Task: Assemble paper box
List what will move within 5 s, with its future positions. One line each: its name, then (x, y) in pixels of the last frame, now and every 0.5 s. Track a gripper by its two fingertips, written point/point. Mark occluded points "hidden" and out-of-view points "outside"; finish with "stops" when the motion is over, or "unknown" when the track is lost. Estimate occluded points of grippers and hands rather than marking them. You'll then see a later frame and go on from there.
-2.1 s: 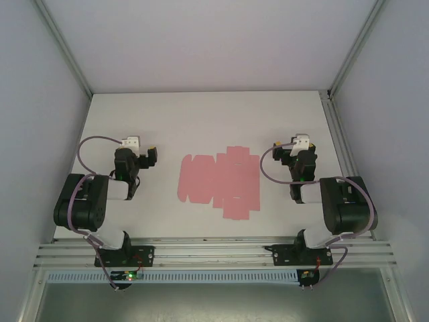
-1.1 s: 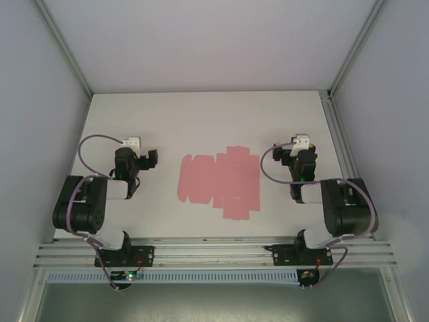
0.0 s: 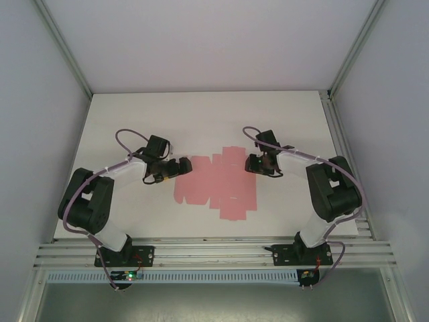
pink paper box blank: (218, 182) (217, 179) (223, 174) (221, 168) (220, 159) (219, 141) (219, 132) (215, 131) (212, 133) (208, 136) (208, 146)
robot's left gripper: (170, 175)/(189, 168) (174, 175)/(191, 166) (182, 168)/(192, 161) (190, 148)/(195, 144) (193, 156)/(193, 155) (190, 142)/(190, 142) (181, 143)/(181, 143) (176, 143)/(176, 143) (174, 143)/(174, 143) (181, 142)/(181, 142) (174, 158)/(178, 156)
robot's right gripper: (248, 167)/(255, 168) (249, 163)/(251, 164) (253, 159)/(255, 160) (249, 155)/(251, 156) (244, 154)/(249, 157) (253, 145)/(259, 146) (260, 148)/(262, 143) (260, 138)/(261, 135) (255, 131)/(255, 131) (241, 134)/(242, 134) (230, 137)/(231, 136)

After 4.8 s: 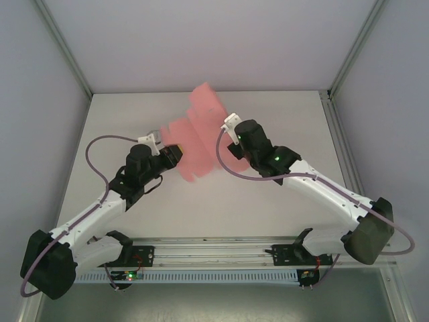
pink paper box blank: (206, 138) (212, 158) (215, 180) (216, 182) (219, 178) (221, 178) (221, 175) (222, 174) (221, 171) (217, 161) (215, 146)
robot's left gripper: (179, 148)/(181, 147) (156, 176)/(175, 168) (149, 175)/(170, 170) (164, 152)/(185, 156) (181, 130)/(195, 144) (188, 131)/(197, 148) (195, 139)/(200, 149) (197, 141)/(202, 152) (199, 145)/(199, 145) (204, 124)/(205, 125) (209, 119)/(216, 121)
robot's right gripper: (237, 132)/(237, 131) (231, 144)/(231, 143) (229, 154)/(229, 153) (230, 154)/(230, 154) (231, 149)/(231, 149) (234, 152)/(234, 152) (235, 151)/(235, 151) (233, 148)/(233, 147) (233, 147)/(233, 147) (230, 139)/(231, 138) (232, 136)/(233, 136)

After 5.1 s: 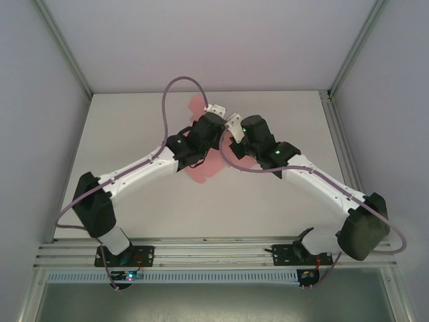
pink paper box blank: (214, 143) (213, 150) (206, 153) (208, 157) (209, 160) (210, 166) (205, 166) stops
robot's left gripper: (208, 123)/(219, 126) (146, 136)/(169, 139) (173, 132)/(183, 138) (181, 136)/(182, 136) (186, 140)/(187, 140) (189, 152)/(190, 152) (183, 148)/(194, 153) (185, 147)/(193, 154) (181, 145)/(188, 155) (183, 153)/(187, 160) (186, 152)/(187, 153)
robot's right gripper: (234, 134)/(234, 134) (242, 142)/(242, 141) (236, 144)/(236, 144) (237, 138)/(237, 138) (233, 139)/(234, 138) (233, 147)/(234, 146) (231, 153)/(231, 152) (233, 154)/(233, 153) (235, 157)/(235, 156) (238, 150)/(238, 150) (237, 150)/(237, 150)

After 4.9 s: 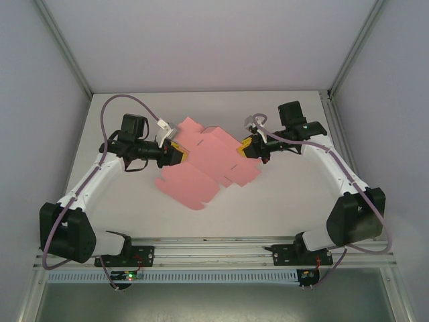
pink paper box blank: (206, 164) (208, 166) (210, 171) (214, 174) (216, 175) (214, 175) (213, 182) (212, 187) (219, 174) (221, 177) (223, 179)
robot's left gripper: (185, 152)/(187, 155) (192, 152)/(192, 152) (196, 155)/(197, 155) (202, 160)/(203, 160) (184, 161)/(200, 165) (189, 186)/(195, 186) (197, 187)/(198, 186) (197, 183)/(198, 183) (189, 181)/(192, 181) (144, 157)/(167, 149) (167, 143)/(189, 139)
robot's right gripper: (237, 150)/(237, 150) (238, 148)/(239, 148) (230, 155)/(230, 155) (232, 155)/(232, 155) (232, 155)/(232, 154) (225, 151)/(225, 151) (222, 161)/(222, 160) (218, 176)/(218, 175) (223, 167)/(223, 167) (231, 161)/(231, 160) (231, 159)/(231, 159)

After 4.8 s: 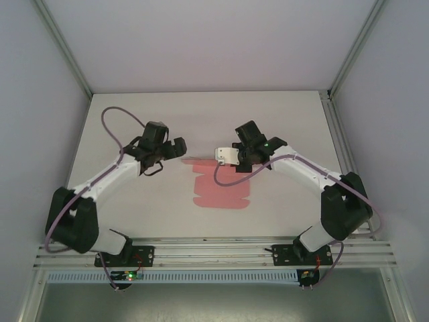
pink paper box blank: (223, 179) (223, 178) (223, 173) (221, 166) stops
robot's left gripper: (158, 150)/(181, 144) (172, 149)/(194, 148) (181, 154)/(202, 157) (169, 153)/(191, 153) (168, 142)/(189, 136) (178, 151)/(195, 145) (186, 154)/(204, 149) (167, 156)/(183, 151) (186, 156)/(187, 156) (200, 149)/(201, 149) (210, 152)/(211, 152)
robot's right gripper: (230, 161)/(230, 160) (232, 158)/(232, 157) (231, 152)/(231, 151) (230, 145)/(230, 144) stops

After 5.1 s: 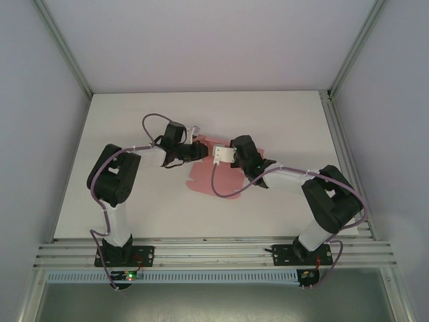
pink paper box blank: (222, 166) (221, 166) (222, 166) (225, 172) (226, 175) (226, 180) (226, 184) stops
robot's left gripper: (209, 152)/(210, 152) (162, 145)/(181, 141) (175, 134)/(181, 132) (199, 150)/(201, 150) (202, 166)/(204, 167) (201, 169)/(204, 171) (201, 164)/(205, 167) (200, 171)/(205, 175) (202, 164)/(204, 165) (204, 164)/(205, 164) (200, 161)/(201, 161)
robot's right gripper: (231, 144)/(231, 144) (231, 145)/(231, 144) (231, 145)/(231, 144) (233, 146)/(233, 145) (234, 149)/(234, 149) (234, 154)/(234, 154) (234, 158)/(234, 158) stops

